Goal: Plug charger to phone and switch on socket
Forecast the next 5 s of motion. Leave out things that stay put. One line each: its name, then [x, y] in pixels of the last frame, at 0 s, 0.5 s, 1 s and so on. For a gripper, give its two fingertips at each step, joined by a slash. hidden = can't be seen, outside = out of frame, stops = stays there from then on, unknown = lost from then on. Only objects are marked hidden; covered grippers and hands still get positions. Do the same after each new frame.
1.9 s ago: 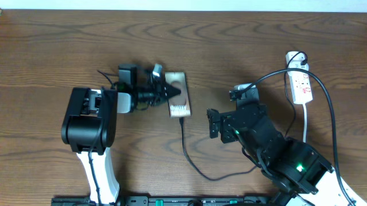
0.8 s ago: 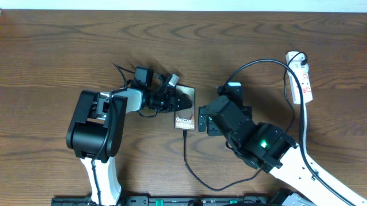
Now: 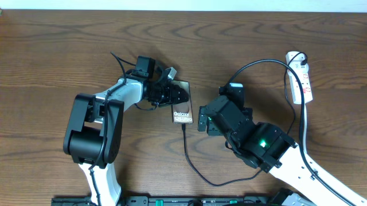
robot's left gripper: [178, 101]/[187, 99] [175, 100]/[185, 98] [172, 100]/[184, 97] [170, 100]/[184, 96] [168, 99]/[186, 94] [146, 105]/[167, 100] [107, 90]/[138, 89] [86, 109]/[121, 107] [84, 116]/[119, 114] [65, 168]/[101, 163] [69, 183]/[103, 178]
robot's right gripper: [202, 110]/[233, 112] [202, 112]/[233, 113] [202, 115]/[232, 116] [201, 114]/[231, 115] [199, 114]/[229, 117] [246, 131]/[253, 133] [302, 113]/[302, 113] [313, 98]/[313, 98] [311, 77]/[311, 77] [308, 73]/[308, 73] [308, 73]/[308, 73]

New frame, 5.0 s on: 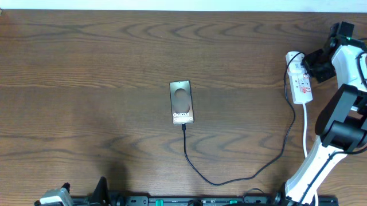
robot's left gripper: [69, 183]/[103, 178] [68, 183]/[103, 178] [66, 191]/[100, 183] [51, 176]/[88, 169] [71, 122]/[102, 115] [86, 118]/[113, 112] [89, 120]/[115, 114] stops
robot's right gripper: [308, 73]/[308, 73] [305, 76]/[305, 76] [356, 52]/[356, 52] outside outside outside outside outside outside outside [339, 145]/[357, 147]

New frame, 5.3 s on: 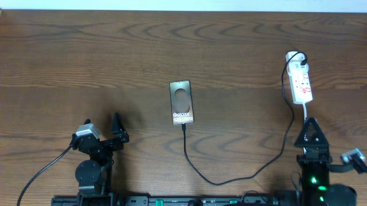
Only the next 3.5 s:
robot's right gripper: [311, 118]/[316, 133] [292, 109]/[307, 120] [269, 116]/[298, 118] stops

